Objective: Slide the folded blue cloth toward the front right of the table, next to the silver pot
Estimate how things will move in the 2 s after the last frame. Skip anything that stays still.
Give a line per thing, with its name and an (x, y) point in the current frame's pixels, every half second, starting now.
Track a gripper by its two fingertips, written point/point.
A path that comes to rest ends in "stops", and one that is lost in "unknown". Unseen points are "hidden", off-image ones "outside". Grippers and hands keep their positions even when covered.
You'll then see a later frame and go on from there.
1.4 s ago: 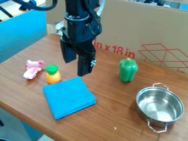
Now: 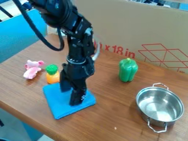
folded blue cloth: (68, 97) (69, 98) (69, 98) (83, 104) (92, 111)
black robot gripper: (65, 91)/(76, 104) (65, 93)/(76, 106) (64, 96)/(76, 108) (78, 102)/(94, 114) (86, 109)/(103, 122)

